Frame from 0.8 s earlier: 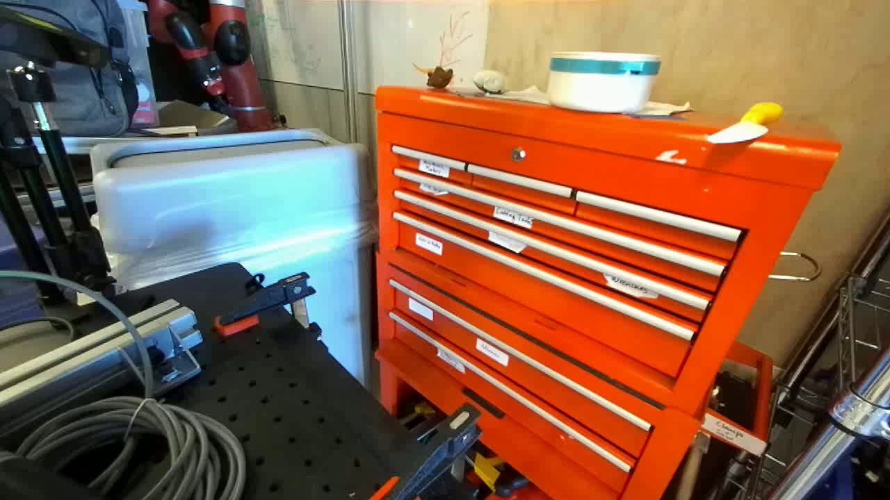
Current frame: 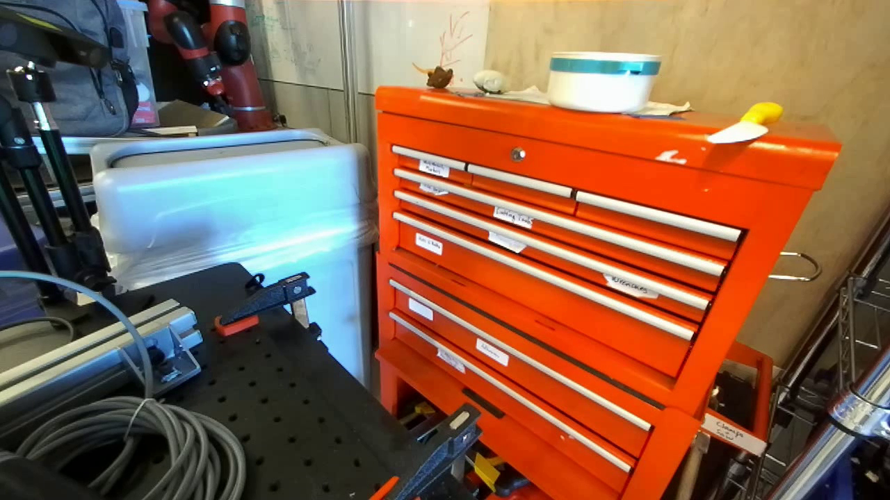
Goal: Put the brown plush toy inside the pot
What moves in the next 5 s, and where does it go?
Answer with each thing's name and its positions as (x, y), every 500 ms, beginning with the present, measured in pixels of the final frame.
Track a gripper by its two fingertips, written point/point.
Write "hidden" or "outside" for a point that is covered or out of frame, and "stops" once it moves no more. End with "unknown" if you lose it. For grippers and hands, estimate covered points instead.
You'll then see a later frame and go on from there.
brown plush toy: (438, 76) (438, 76) (438, 76) (438, 76) (438, 76) (438, 76) (445, 72) (487, 35) (551, 9) (620, 8) (616, 45)
black robot gripper: outside outside outside outside (459, 33)/(445, 26) (444, 66)/(437, 59) (441, 78)/(440, 70) (480, 43)/(482, 35) (543, 17)/(547, 10) (610, 14)/(614, 8) (603, 42)/(599, 36)

